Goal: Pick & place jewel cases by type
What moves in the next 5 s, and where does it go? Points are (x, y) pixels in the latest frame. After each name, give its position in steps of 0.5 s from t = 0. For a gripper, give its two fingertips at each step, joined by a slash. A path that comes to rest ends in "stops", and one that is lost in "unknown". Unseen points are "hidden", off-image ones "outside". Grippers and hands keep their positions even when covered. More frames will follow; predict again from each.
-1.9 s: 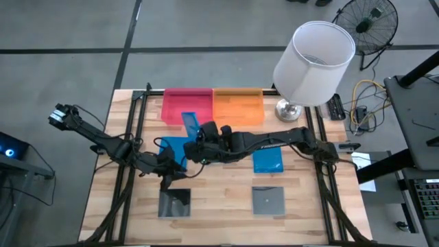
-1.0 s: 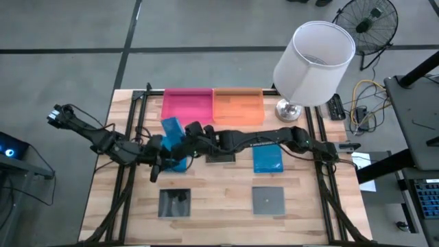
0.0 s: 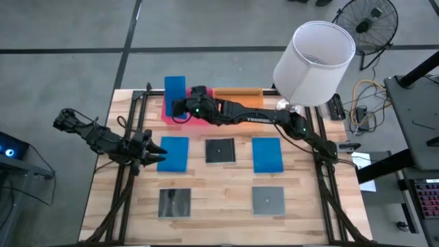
blue plastic disc case: (176, 97) (189, 95) (202, 93) (216, 95) (228, 96) (232, 91) (235, 87) (236, 93) (236, 102) stops
robot's left gripper: (170, 156)/(169, 161) (169, 158)/(168, 163) (169, 159)/(168, 164) (168, 160)/(167, 165) (167, 162)/(166, 167) (167, 164)/(165, 169) (168, 163)/(166, 168) (169, 159)/(168, 164) stops
robot's right gripper: (182, 98)/(183, 98) (190, 97)/(191, 97) (205, 97)/(206, 97) (220, 102)/(221, 102) (228, 97)/(229, 98) (233, 95)/(234, 95) (235, 92)/(236, 91) (237, 97)/(237, 96) (235, 106)/(235, 105) (234, 106)/(234, 105) (238, 107)/(238, 106)

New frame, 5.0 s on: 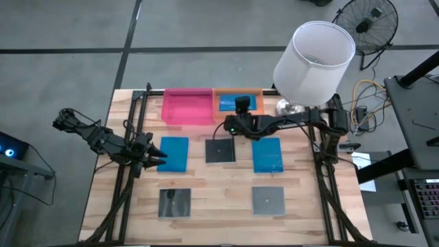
blue plastic disc case: (237, 103) (237, 103) (237, 104) (235, 111) stops
robot's left gripper: (169, 159)/(168, 164) (169, 159)/(169, 164) (169, 159)/(169, 164) (169, 158)/(169, 164) (169, 159)/(168, 165) (169, 159)/(168, 165) (169, 159)/(169, 164) (171, 153)/(171, 157) (180, 155)/(181, 158) (192, 152)/(193, 155) (201, 153)/(203, 156)
robot's right gripper: (238, 107)/(238, 106) (239, 108)/(239, 107) (238, 107)/(238, 105) (237, 112)/(237, 108) (235, 119)/(235, 112) (231, 114)/(232, 106) (213, 113)/(216, 104) (221, 121)/(226, 114) (232, 135)/(237, 131) (248, 146)/(253, 142) (255, 160)/(260, 159)

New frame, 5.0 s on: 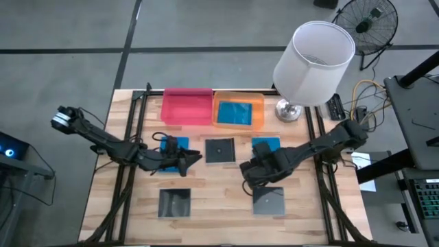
robot's left gripper: (201, 153)/(203, 156) (215, 153)/(217, 157) (241, 153)/(244, 156) (251, 145)/(254, 146) (246, 146)/(250, 147) (246, 152)/(251, 152) (252, 153)/(257, 154) (250, 152)/(258, 153) (249, 152)/(257, 154) stops
robot's right gripper: (255, 160)/(260, 159) (269, 156)/(272, 156) (276, 155)/(285, 154) (281, 153)/(290, 152) (276, 156)/(285, 156) (278, 155)/(286, 155) (275, 156)/(283, 156) (278, 153)/(284, 153) (282, 152)/(284, 153) (284, 153)/(284, 153) (286, 155)/(286, 155)

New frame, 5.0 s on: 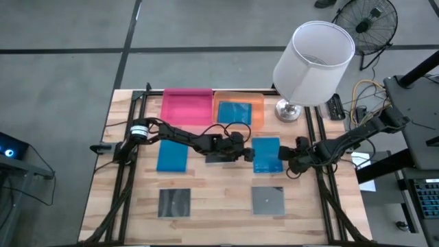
robot's left gripper: (246, 153)/(254, 154) (248, 149)/(256, 151) (250, 151)/(258, 152) (252, 149)/(260, 150) (248, 146)/(258, 147) (252, 151)/(262, 152) (250, 153)/(260, 154) (251, 153)/(261, 154) (253, 154)/(263, 155) (254, 155)/(263, 157) (265, 155)/(274, 157)

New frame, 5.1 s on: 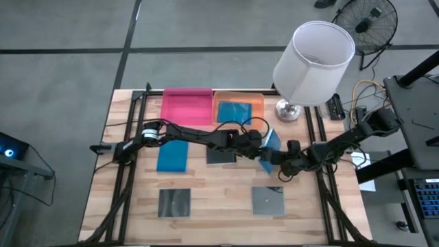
blue plastic disc case: (269, 151) (265, 152) (265, 152) (265, 153) (257, 144) (254, 133) (248, 123) (242, 107) (232, 87) (219, 76) (212, 69)
robot's left gripper: (262, 156)/(271, 157) (257, 156)/(265, 157) (258, 156)/(261, 157) (257, 157)/(257, 157) (249, 145)/(249, 145) (244, 135)/(244, 135) (237, 129)/(237, 129) (222, 110)/(222, 110) (214, 94)/(215, 95) (197, 81)/(197, 82) (199, 81)/(199, 82)

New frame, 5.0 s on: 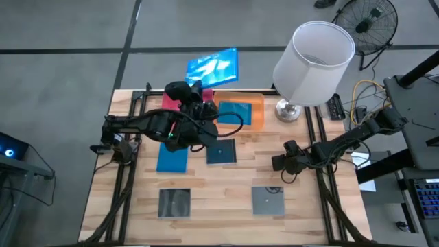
blue plastic disc case: (212, 69) (246, 95) (251, 106) (233, 71) (208, 84) (183, 97) (166, 102) (182, 101) (221, 105) (234, 107) (237, 105)
robot's left gripper: (199, 81)/(199, 82) (224, 105)/(225, 106) (229, 111)/(230, 112) (210, 84)/(210, 84) (173, 89)/(173, 89) (165, 105)/(165, 106) (162, 118)/(162, 118) (177, 112)/(177, 112) (206, 111)/(206, 111) (219, 112)/(219, 112) (227, 105)/(227, 106)

